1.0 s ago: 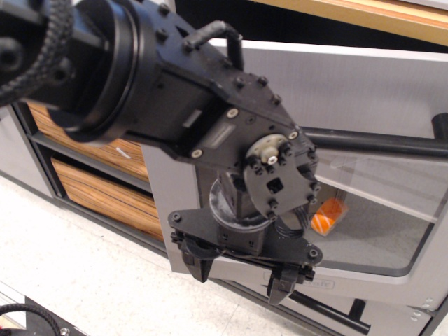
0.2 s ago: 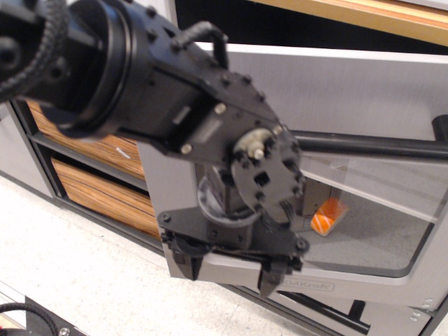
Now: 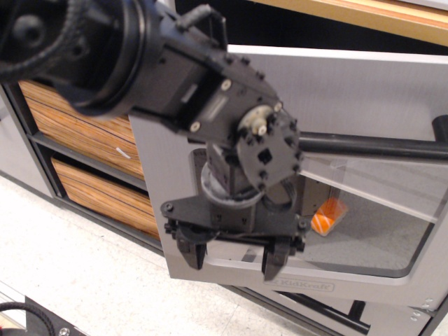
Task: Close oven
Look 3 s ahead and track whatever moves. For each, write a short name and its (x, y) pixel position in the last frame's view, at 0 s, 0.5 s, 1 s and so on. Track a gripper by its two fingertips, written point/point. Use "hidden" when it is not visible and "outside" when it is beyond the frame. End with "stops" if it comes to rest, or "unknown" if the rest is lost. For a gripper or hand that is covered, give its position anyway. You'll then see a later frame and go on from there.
gray oven door with window: (300, 170) (304, 161) (311, 153) (315, 148) (318, 144) stops
black robot gripper: (198, 269)/(268, 280) (210, 242)/(277, 246) (223, 220)/(288, 220) (231, 211)/(295, 210) (238, 202)/(302, 200) (237, 203)/(301, 201) (237, 204)/(300, 203)

